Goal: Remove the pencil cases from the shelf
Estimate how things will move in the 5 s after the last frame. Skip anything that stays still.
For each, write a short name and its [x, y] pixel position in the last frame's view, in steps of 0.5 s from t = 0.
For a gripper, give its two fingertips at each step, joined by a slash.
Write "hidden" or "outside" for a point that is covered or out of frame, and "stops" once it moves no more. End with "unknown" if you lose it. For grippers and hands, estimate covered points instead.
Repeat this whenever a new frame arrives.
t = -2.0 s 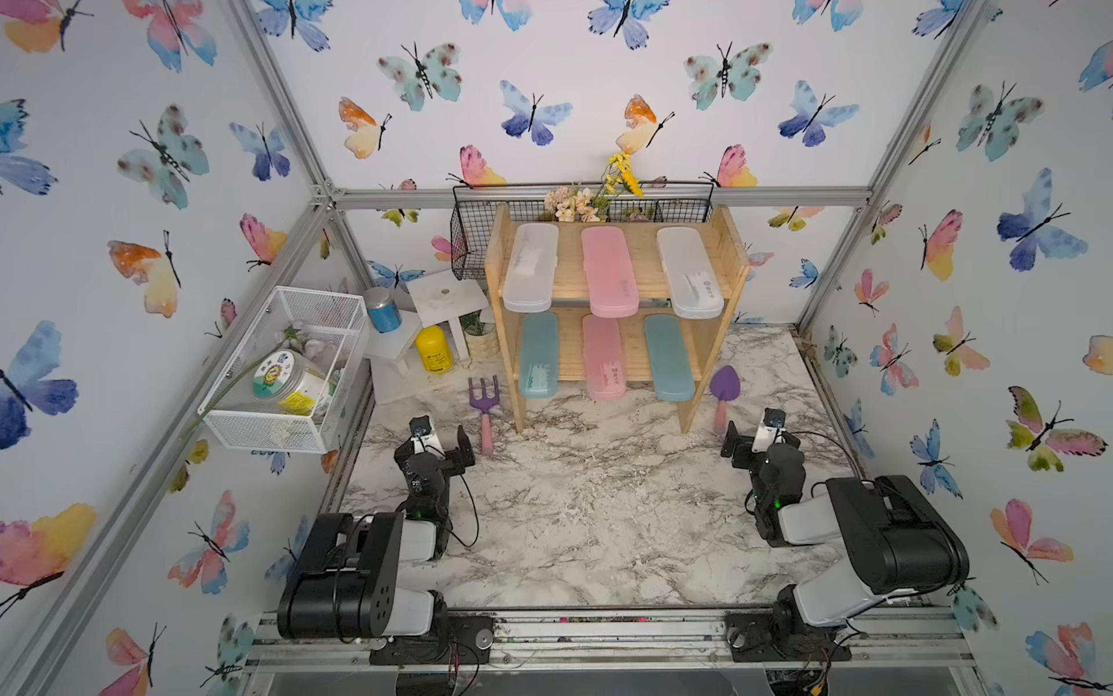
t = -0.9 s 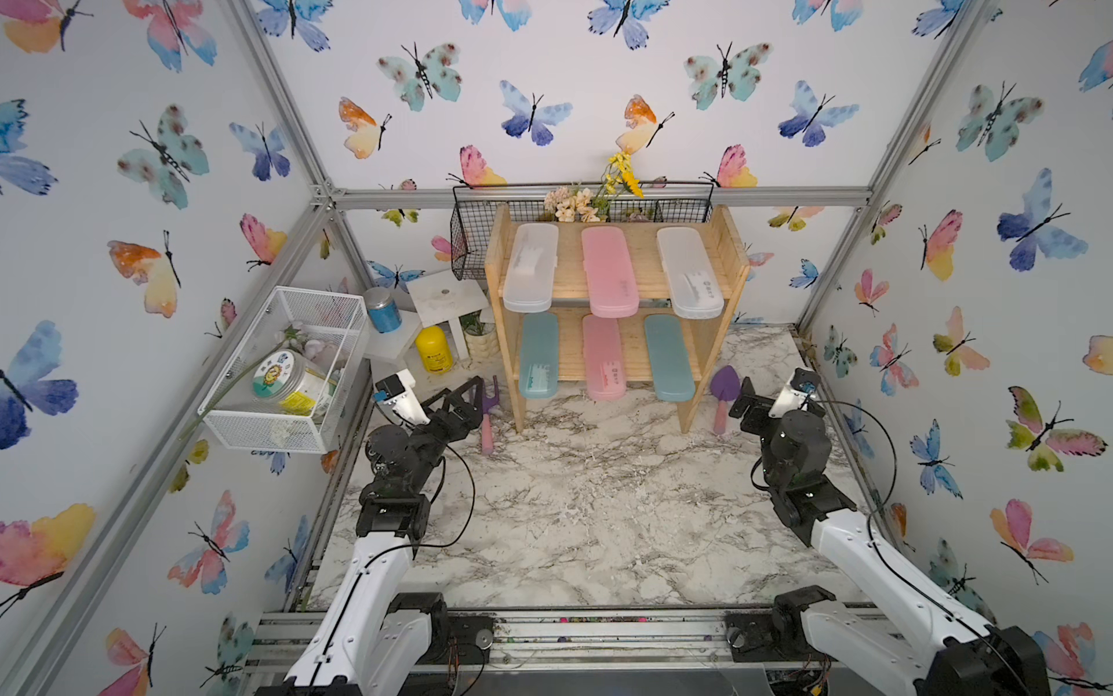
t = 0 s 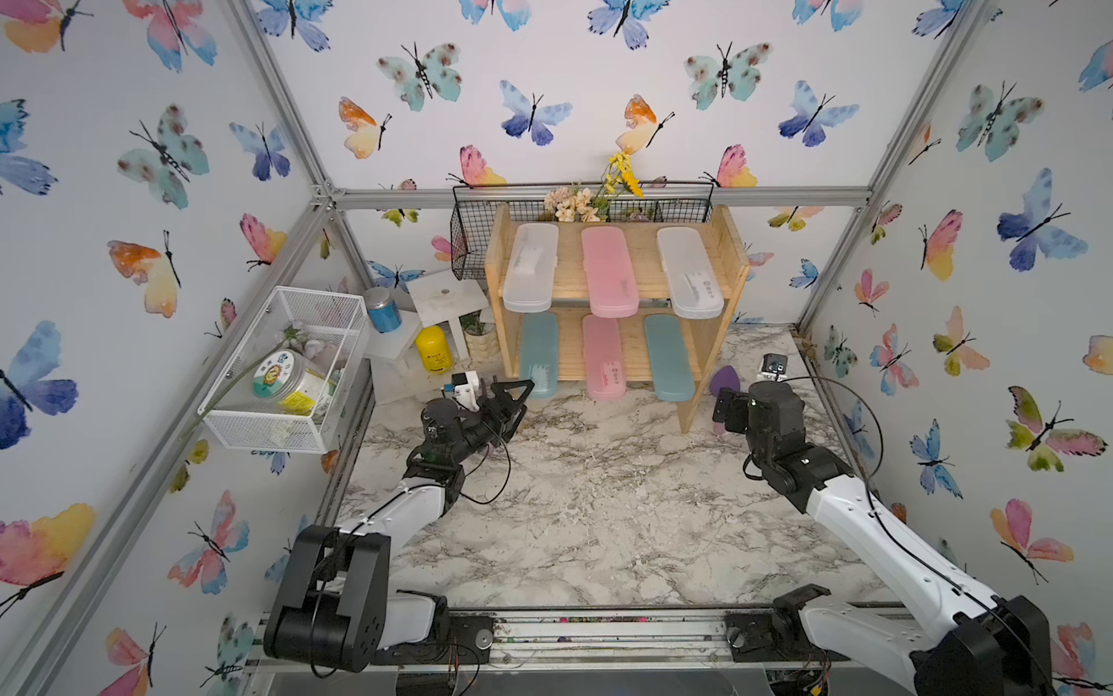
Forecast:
teal pencil case: [539, 353] [539, 353] [544, 371] [541, 389] [542, 402] [541, 404] [551, 413] [631, 471] [679, 488] [703, 487] [703, 494]
robot's left gripper: [527, 406]/[533, 383] [542, 391]/[544, 383] [546, 414]/[549, 411] [544, 454]/[552, 456] [538, 457]/[547, 459] [537, 457]/[546, 459] [521, 453]/[560, 462] [507, 447]/[550, 452] [511, 450]/[554, 454] [510, 451]/[554, 455] [524, 446]/[565, 447]
robot's right gripper: [726, 389]/[777, 398] [724, 391]/[775, 399] [705, 397]/[756, 401] [610, 432]/[649, 422] [542, 423]/[575, 412] [517, 422]/[552, 412] [532, 428]/[562, 420] [622, 496]/[657, 487] [676, 491]/[713, 487] [688, 508]/[724, 505] [681, 488]/[727, 485]

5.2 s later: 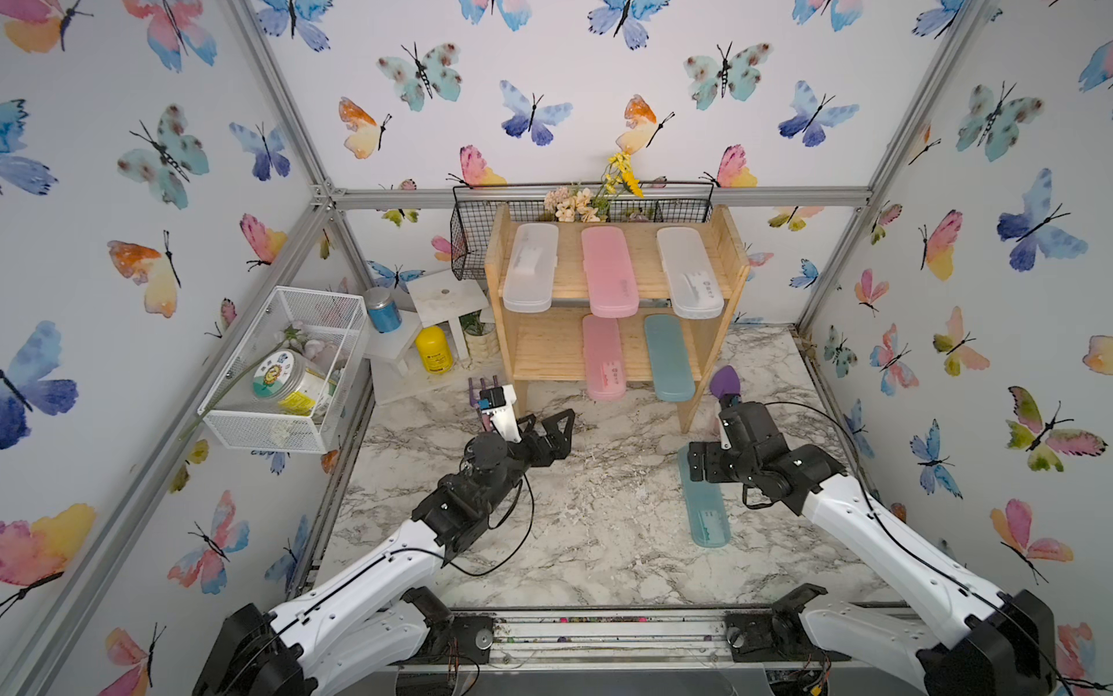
pink pencil case: [603, 355] [603, 355] [603, 355] [602, 357] [587, 371] [558, 399] [550, 402] [566, 419] [608, 465] [639, 497] [653, 503]
robot's left gripper: [537, 417]/[574, 413] [595, 409]/[619, 396] [598, 397]/[612, 384] [604, 393]/[608, 388] [585, 427]/[590, 426] [552, 454]/[561, 456] [548, 457]/[557, 459] [545, 457]/[557, 459] [526, 451]/[561, 456] stops
robot's right gripper: [690, 457]/[737, 456] [696, 437]/[745, 439] [693, 432]/[742, 434] [692, 431]/[741, 433] [670, 412]/[712, 414] [575, 418]/[610, 412] [533, 416]/[569, 409] [529, 416]/[559, 409] [569, 443]/[601, 435] [626, 511]/[661, 505] [635, 507]/[672, 504]

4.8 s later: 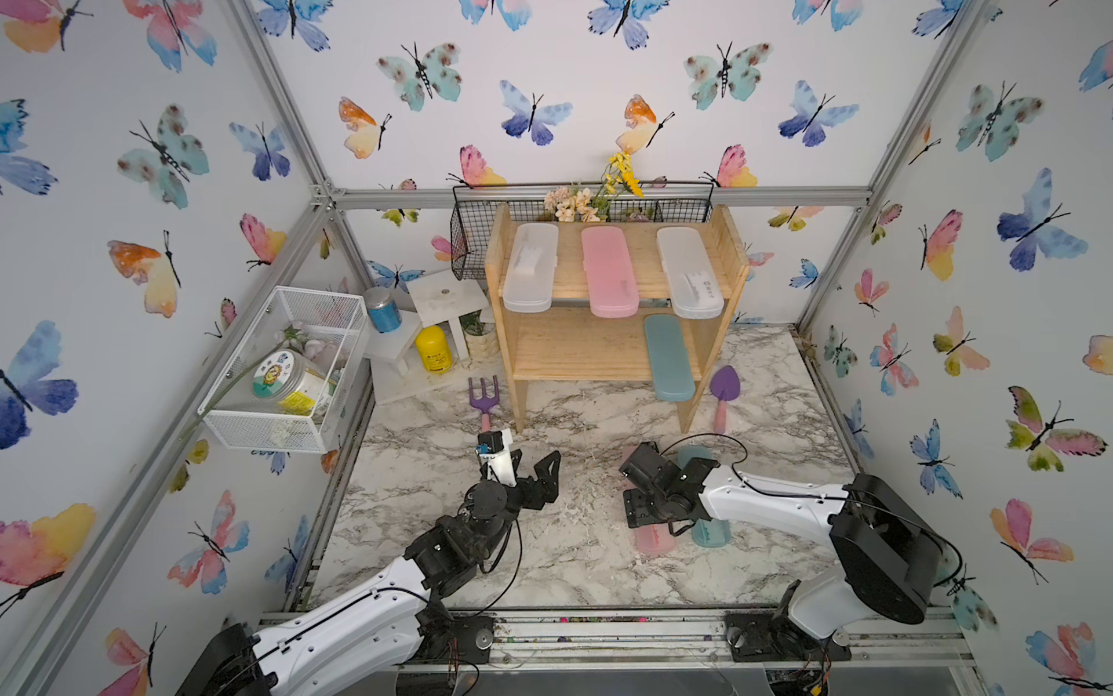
teal pencil case: [668, 357] [668, 357] [668, 357] [668, 357] [668, 357] [668, 357] [671, 351] [628, 383] [602, 391] [595, 398] [604, 428]
robot's left gripper: [522, 452]/[560, 454] [522, 452]/[560, 454] [528, 442]/[568, 442] [597, 401]/[624, 392] [646, 405]/[664, 389] [661, 399]/[673, 384] [667, 389]/[671, 385] [626, 424]/[631, 422] [601, 437]/[607, 436] [593, 444]/[600, 443] [587, 445]/[599, 444]
robot's right gripper: [631, 510]/[667, 506] [641, 509]/[679, 506] [637, 489]/[682, 485] [664, 439]/[714, 437] [711, 370]/[764, 378] [702, 371]/[754, 377] [699, 373]/[751, 378] [658, 394]/[699, 395] [593, 414]/[631, 408] [571, 406]/[610, 400] [572, 406]/[603, 401]

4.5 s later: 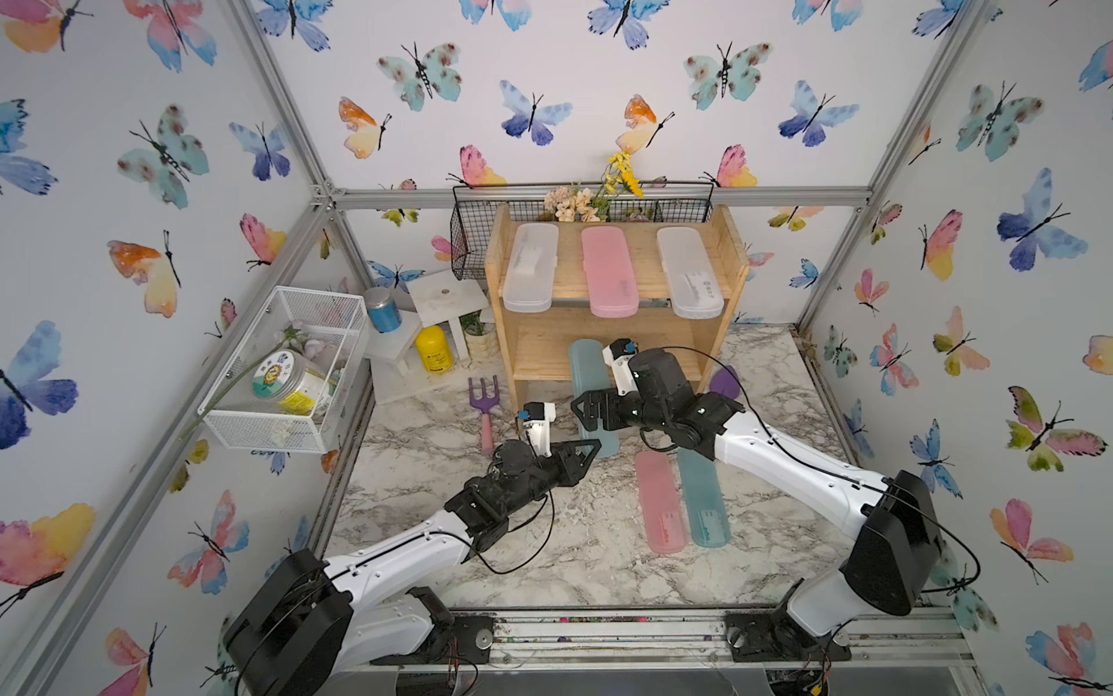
teal pencil case: [595, 398] [604, 428] [614, 458] [617, 496] [616, 503] stops
robot's left gripper: [593, 444]/[600, 443] [587, 445]/[599, 444] [530, 444]/[567, 434] [499, 451]/[540, 437] [499, 453]/[540, 439] [499, 455]/[540, 441] [525, 404]/[550, 388] [528, 332]/[535, 311] [516, 315]/[522, 289] [510, 303]/[513, 287] [509, 299]/[510, 293]
robot's right gripper: [571, 406]/[610, 400] [572, 406]/[603, 401] [595, 430]/[628, 425] [597, 496]/[632, 496] [597, 503]/[634, 504] [591, 504]/[633, 503] [604, 449]/[651, 447] [627, 438]/[674, 437] stops

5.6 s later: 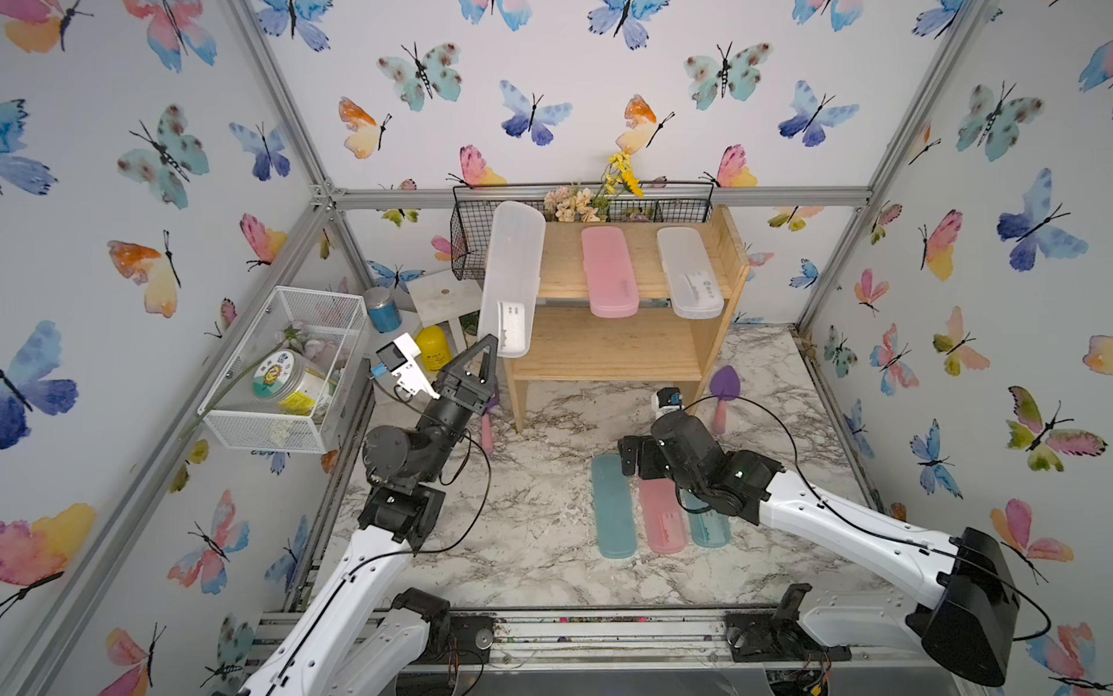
translucent white pencil case: [511, 278] [496, 353] [478, 367] [476, 369] [481, 373] [524, 422] [570, 490] [570, 504] stops
robot's left gripper: [489, 337]/[492, 336] [472, 408]/[480, 411] [459, 424]/[468, 426] [458, 424]/[467, 426] [462, 428]/[472, 430] [426, 416]/[471, 422] [451, 415]/[492, 409] [457, 421]/[496, 413] [461, 422]/[499, 413] [488, 397]/[516, 385] [570, 322]/[588, 302]
robot's right gripper: [620, 444]/[665, 441] [570, 424]/[610, 411] [486, 383]/[522, 376] [452, 368]/[490, 362] [453, 376]/[484, 373] [512, 432]/[545, 423] [554, 500]/[588, 495] [546, 501]/[580, 497] [544, 504]/[583, 500] [576, 460]/[620, 456] [634, 429]/[678, 433]

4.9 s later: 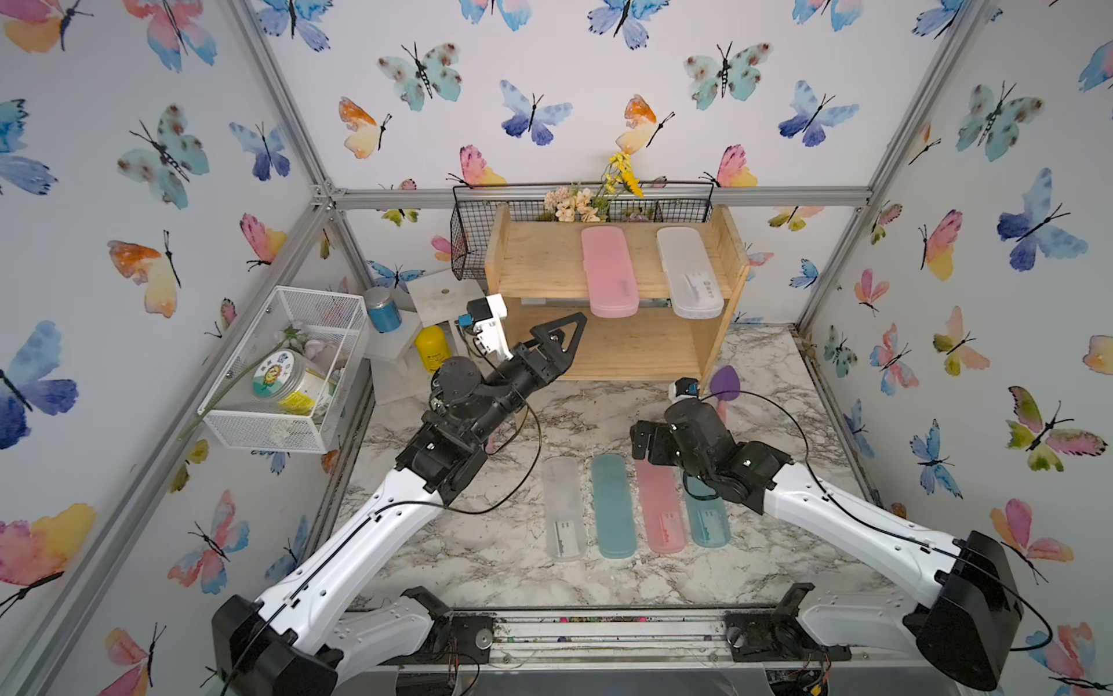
pink pencil case: [610, 271] [610, 271] [612, 261] [569, 297] [493, 348] [480, 369] [477, 378] [480, 383] [537, 419] [534, 481] [519, 507]
robot's left gripper: [561, 332]/[581, 316] [589, 313]/[607, 287] [599, 299]/[604, 289] [568, 338]/[573, 335] [491, 402]/[500, 403] [481, 421]/[490, 422] [479, 427]/[488, 427] [475, 429]/[495, 430] [441, 433]/[485, 427] [409, 421]/[461, 405] [415, 440]/[465, 423]
robot's right gripper: [631, 430]/[676, 434] [639, 425]/[683, 428] [636, 428]/[679, 430] [632, 425]/[674, 425] [571, 422]/[612, 411] [508, 394]/[550, 380] [460, 396]/[502, 380] [459, 400]/[493, 386] [506, 423]/[541, 410] [506, 512]/[542, 502] [489, 511]/[527, 504]

